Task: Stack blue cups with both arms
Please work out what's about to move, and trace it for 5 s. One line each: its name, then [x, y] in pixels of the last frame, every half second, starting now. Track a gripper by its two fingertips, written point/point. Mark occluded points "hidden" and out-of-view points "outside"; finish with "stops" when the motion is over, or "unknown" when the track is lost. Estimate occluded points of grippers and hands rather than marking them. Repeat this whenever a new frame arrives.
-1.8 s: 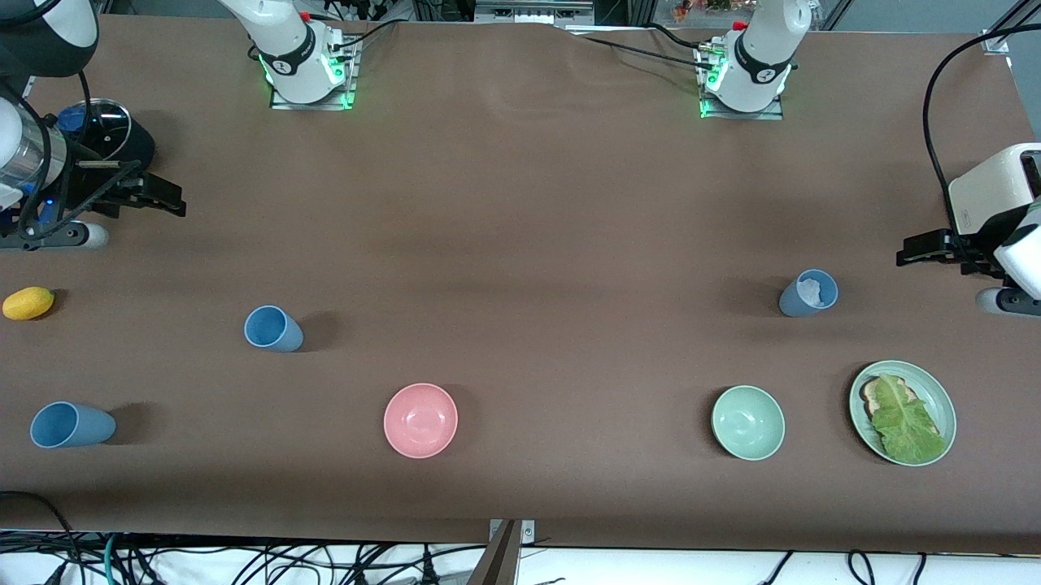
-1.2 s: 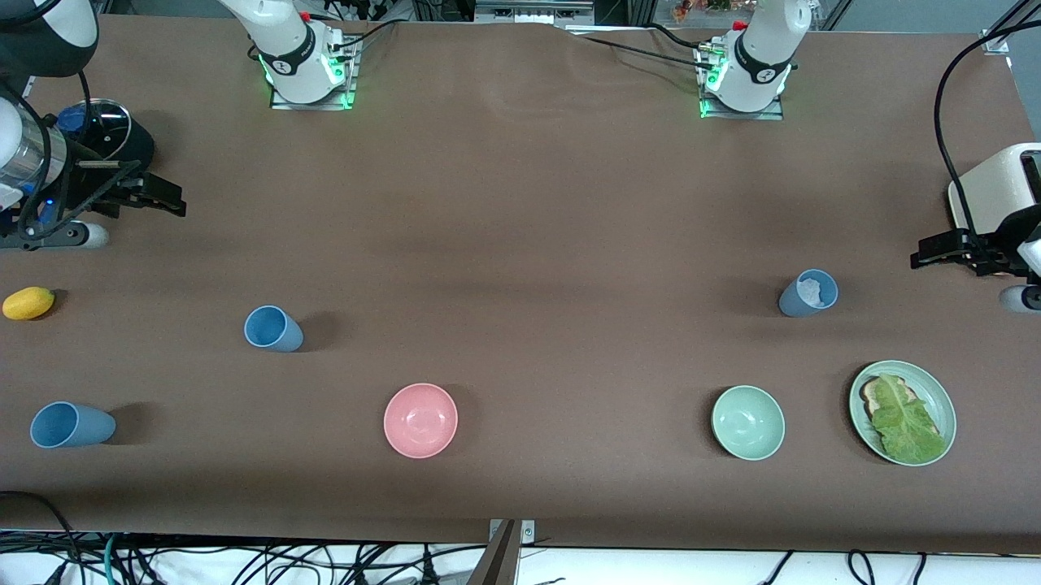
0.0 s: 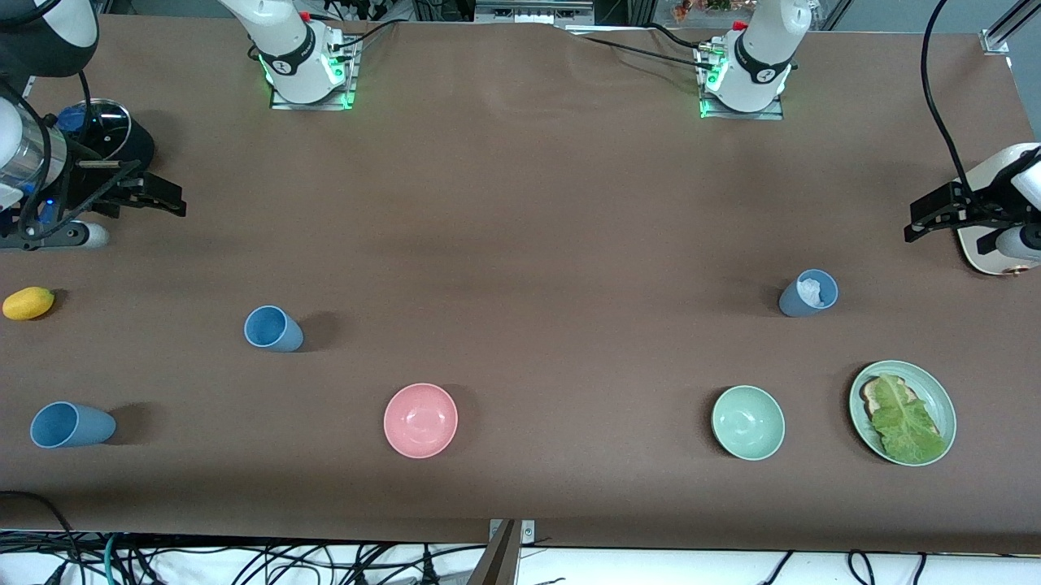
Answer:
robot's right gripper: [120, 212]/[180, 211] [120, 212]/[180, 211] [120, 212]/[180, 211] [120, 212]/[180, 211] [120, 212]/[180, 211] [120, 212]/[180, 211] [113, 219]/[175, 218] [94, 268]/[158, 268] [108, 304]/[168, 304] [168, 330]/[222, 328] [194, 342]/[243, 340]

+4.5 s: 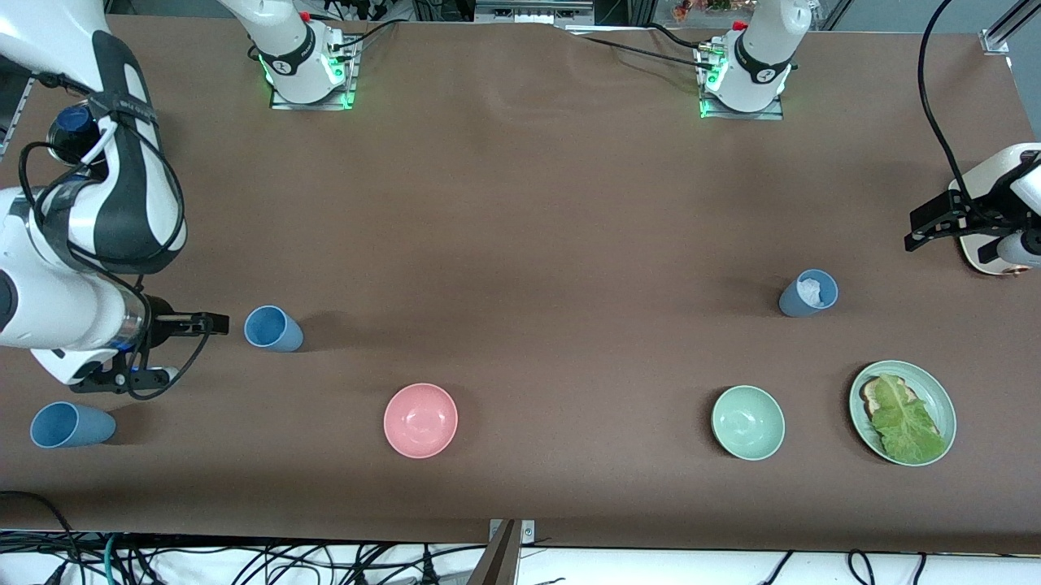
blue cup: [273, 328] [273, 328] [273, 328] [273, 328] [273, 328] [270, 332] [249, 313] [218, 278] [201, 262] stops
blue cup with white paper inside: [808, 292] [808, 292] [808, 292] [808, 292] [808, 292] [808, 292] [808, 292] [808, 292] [808, 292] [808, 292] [755, 297]
robot's left gripper: [909, 245]/[978, 256] [909, 245]/[977, 256] [906, 246]/[974, 257] [902, 247]/[970, 258] [902, 247]/[969, 259] [900, 249]/[966, 260] [859, 287]/[910, 292] [828, 294]/[874, 298] [820, 286]/[862, 289] [822, 288]/[842, 289] [793, 300]/[793, 300]
robot's right gripper: [168, 330]/[222, 328] [194, 342]/[243, 341] [217, 341]/[263, 340] [232, 333]/[271, 332] [244, 332]/[266, 331] [254, 334]/[256, 334] [228, 318]/[230, 318] [192, 278]/[195, 277] [170, 261]/[173, 261] stops

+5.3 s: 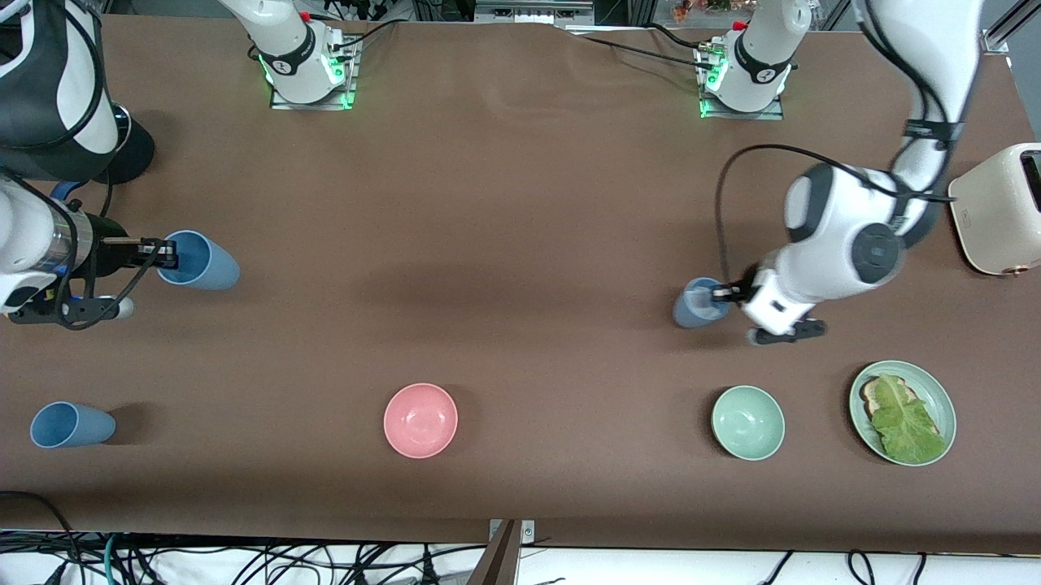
blue cup: [198, 260] [198, 260] [199, 260] [239, 265] [371, 277] [489, 274] [557, 261] [581, 263] [581, 271] [581, 279] [581, 283]
blue cup with white paper inside: [703, 302] [590, 293] [579, 292] stops
robot's left gripper: [719, 297]/[720, 297] [604, 284]/[605, 284] [598, 304]/[617, 297] [692, 326]/[737, 309] [785, 326]/[832, 318] [836, 313]/[887, 309] [874, 282]/[929, 278] [874, 290]/[930, 286] [873, 314]/[934, 312] [877, 235]/[941, 235] [874, 224]/[938, 228]
robot's right gripper: [171, 262]/[173, 262] [170, 262]/[173, 262] [169, 262]/[172, 262] [213, 267]/[216, 267] [352, 281]/[355, 281] [469, 268]/[472, 268] [547, 247]/[550, 248] [558, 263]/[560, 264] [557, 272]/[560, 272] [560, 271]/[562, 271] [545, 268]/[568, 275]

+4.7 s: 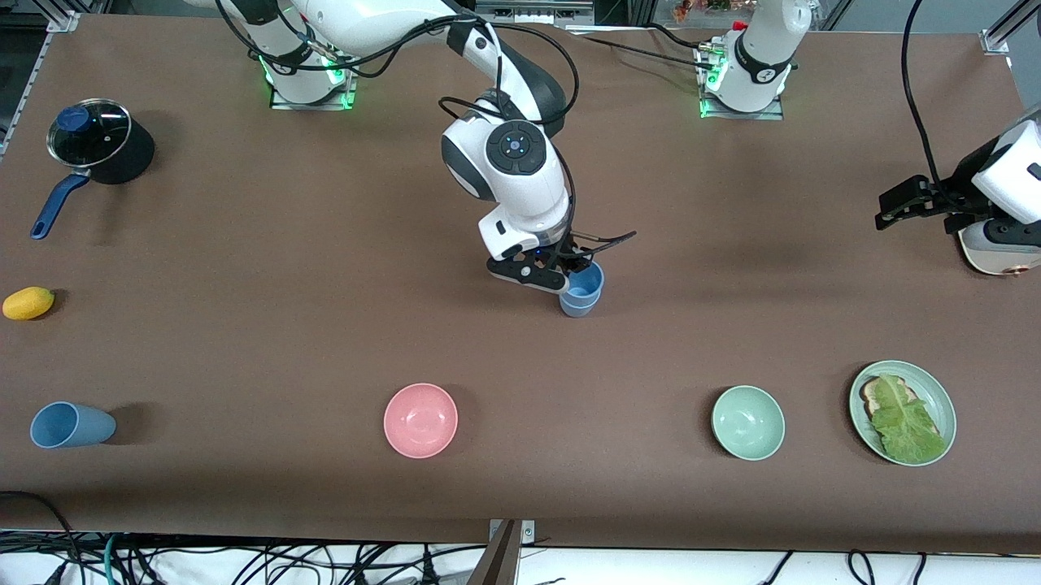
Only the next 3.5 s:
robot's right gripper: [554, 269]/[567, 273] [516, 273]/[553, 284] [342, 293]/[397, 305] [186, 255]/[244, 266] [90, 209]/[147, 221] stops

